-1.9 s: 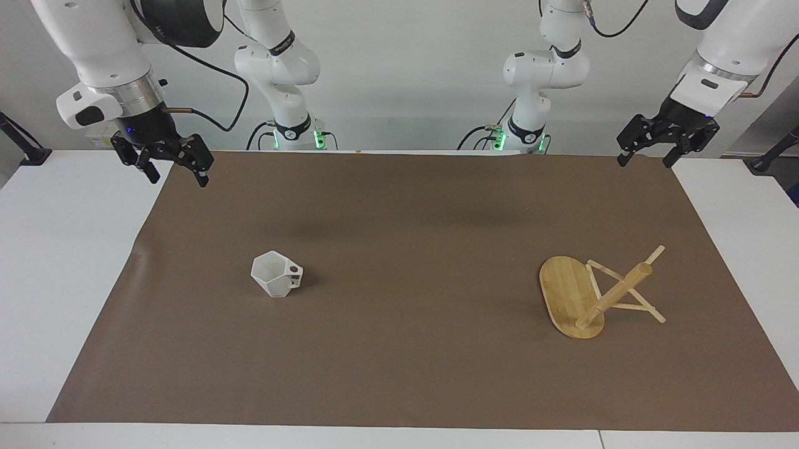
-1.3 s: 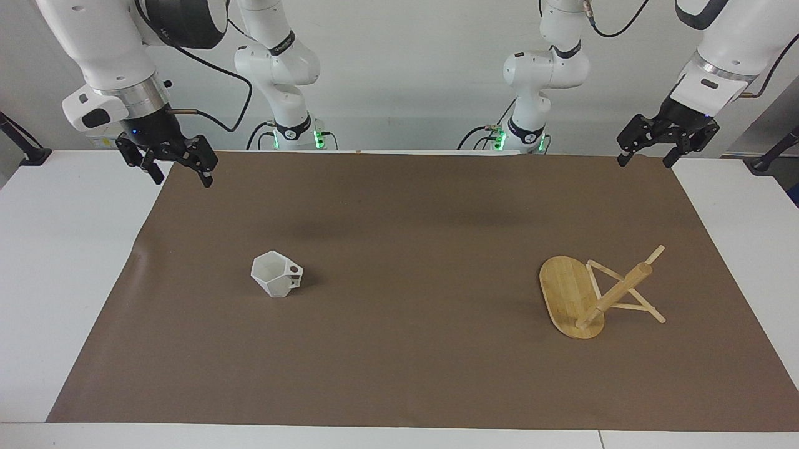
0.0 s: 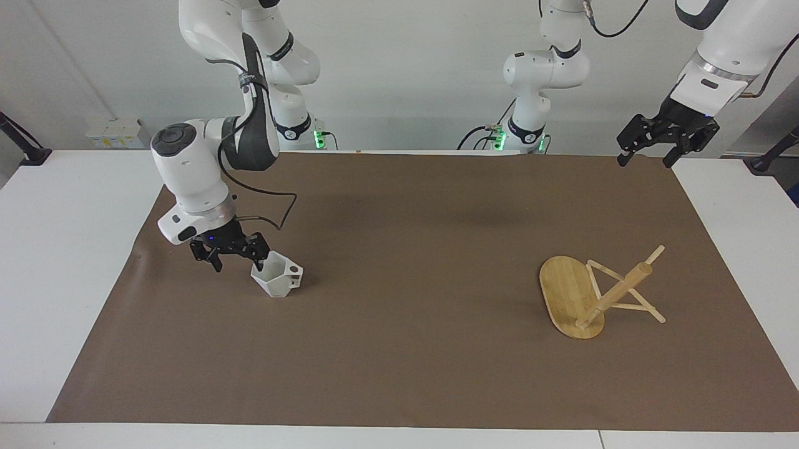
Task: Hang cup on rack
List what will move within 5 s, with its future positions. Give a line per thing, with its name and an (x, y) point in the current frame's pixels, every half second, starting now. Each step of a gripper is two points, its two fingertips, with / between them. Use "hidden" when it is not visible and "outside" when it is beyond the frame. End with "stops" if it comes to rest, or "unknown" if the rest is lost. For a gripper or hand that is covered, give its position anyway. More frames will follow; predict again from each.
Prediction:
white hexagonal cup: (276, 274) (276, 274) (277, 276) (279, 280) (287, 274) (319, 257) (369, 230) (419, 203) (454, 181) (478, 166) (487, 162)
robot's left gripper: (624, 162)/(667, 163) (624, 162)/(667, 163) (624, 162)/(667, 163) (624, 162)/(667, 163) (623, 162)/(666, 163) (616, 163)/(659, 164) (577, 179)/(619, 180) (543, 180)/(584, 184) (530, 170)/(573, 184) (518, 161)/(553, 187) (514, 157)/(540, 186)
robot's right gripper: (221, 270)/(260, 269) (232, 276)/(267, 277) (251, 280)/(262, 281) (258, 280)/(261, 281) (264, 276)/(268, 276) (296, 263)/(299, 263) (347, 237)/(351, 236) (400, 213)/(403, 211) (436, 195)/(439, 192) (456, 182)/(459, 179) (466, 177)/(468, 174)

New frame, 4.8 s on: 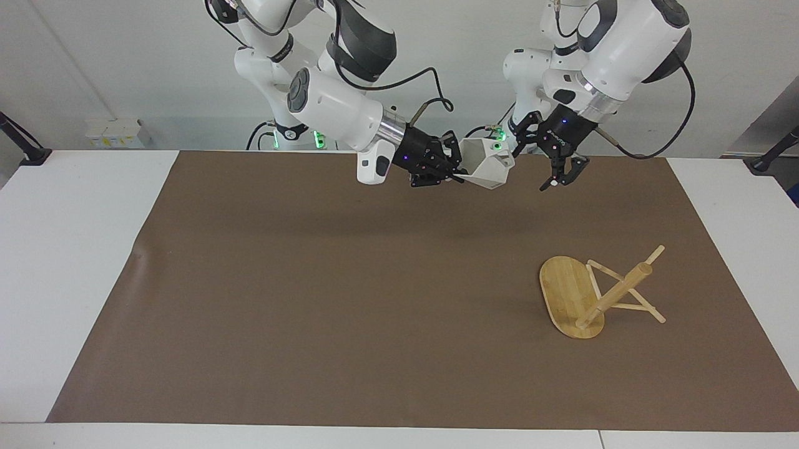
white hexagonal cup: (484, 163) (492, 160) (496, 158) (499, 157) (503, 157) (503, 160) (503, 158) (506, 154) (507, 154) (498, 162) (488, 161)
robot's left gripper: (515, 159)/(543, 188) (508, 150)/(531, 180) (500, 148)/(523, 179) (501, 148)/(526, 179) (501, 147)/(527, 178) (496, 149)/(523, 179) (495, 146)/(521, 176) (501, 133)/(528, 163) (518, 120)/(548, 149) (533, 131)/(570, 149) (540, 138)/(572, 138)
robot's right gripper: (462, 179)/(465, 176) (470, 175)/(473, 172) (474, 175)/(477, 172) (474, 174)/(477, 172) (481, 172)/(484, 169) (479, 175)/(482, 172) (480, 174)/(483, 171) (484, 169)/(488, 167) (484, 170)/(487, 167) (478, 176)/(481, 173) (465, 179)/(468, 176)

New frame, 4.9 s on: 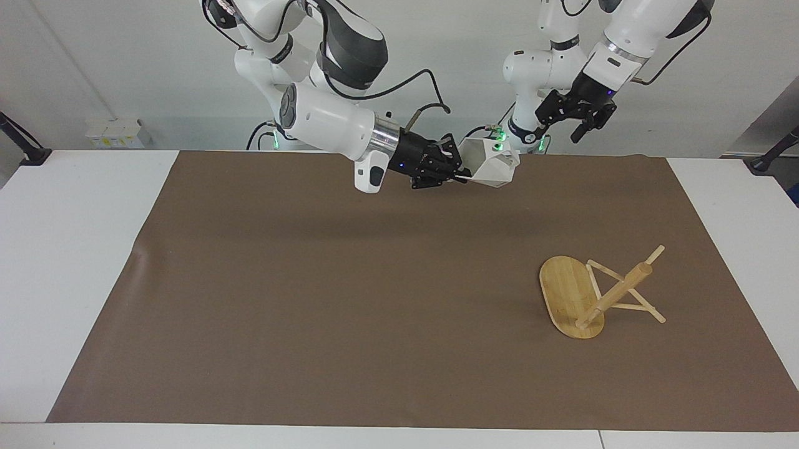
white hexagonal cup: (488, 161) (489, 160) (489, 157) (489, 157) (489, 157) (489, 157) (489, 157) (489, 156) (492, 158) (498, 166) (523, 192)
robot's left gripper: (539, 136)/(573, 140) (542, 154)/(558, 139) (539, 176)/(536, 147) (524, 196)/(515, 160) (518, 194)/(507, 156) (511, 191)/(499, 152) (505, 189)/(494, 152) (503, 181)/(494, 154) (505, 181)/(495, 154) (513, 188)/(501, 161) (546, 208)/(527, 183)
robot's right gripper: (467, 178)/(469, 175) (467, 177)/(469, 174) (467, 175)/(470, 172) (467, 175)/(470, 172) (467, 175)/(470, 172) (467, 175)/(470, 172) (467, 175)/(469, 172) (467, 174)/(470, 171) (468, 173)/(472, 170) (458, 181)/(479, 158) (416, 214)/(452, 185)

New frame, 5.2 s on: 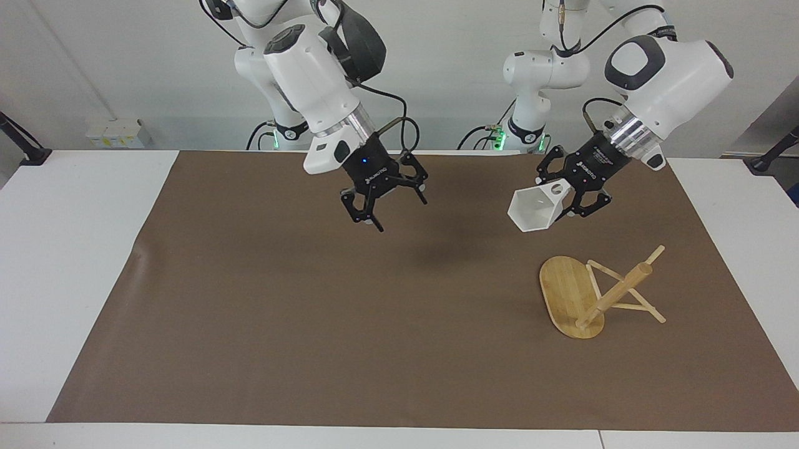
white hexagonal cup: (538, 206) (557, 243) (569, 267) (577, 276) (592, 284) (601, 289) stops
robot's left gripper: (556, 218)/(534, 196) (572, 245)/(545, 230) (573, 265)/(547, 254) (582, 271)/(555, 261) (589, 276)/(563, 268) (599, 281)/(575, 275) (596, 280)/(570, 273) (595, 266)/(562, 254) (599, 238)/(562, 221) (594, 236)/(561, 209) (579, 227)/(564, 196)
robot's right gripper: (382, 228)/(421, 204) (280, 228)/(323, 214) (217, 218)/(261, 213) (195, 210)/(240, 210) (192, 206)/(238, 206) (192, 206)/(237, 206) (190, 205)/(236, 205) (175, 204)/(220, 206) stops

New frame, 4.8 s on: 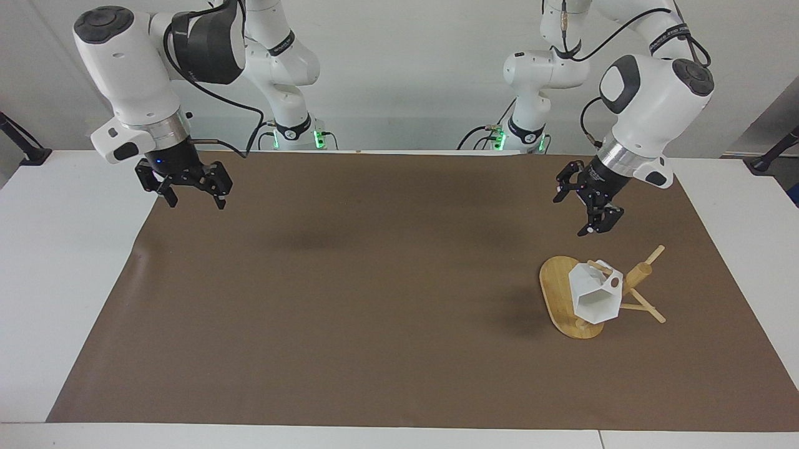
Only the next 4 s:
robot's left gripper: (582, 233)/(559, 203) (579, 218)/(573, 188) (589, 196)/(606, 173) (599, 190)/(627, 176) (612, 168)/(654, 167) (624, 160)/(670, 161) (623, 163)/(669, 164) (623, 167)/(667, 167) unknown
robot's right gripper: (176, 204)/(220, 206) (178, 204)/(222, 206) (184, 204)/(229, 205) (182, 200)/(227, 202) (179, 200)/(223, 202) (164, 197)/(208, 200) (167, 186)/(211, 189) (168, 183)/(212, 186) unknown

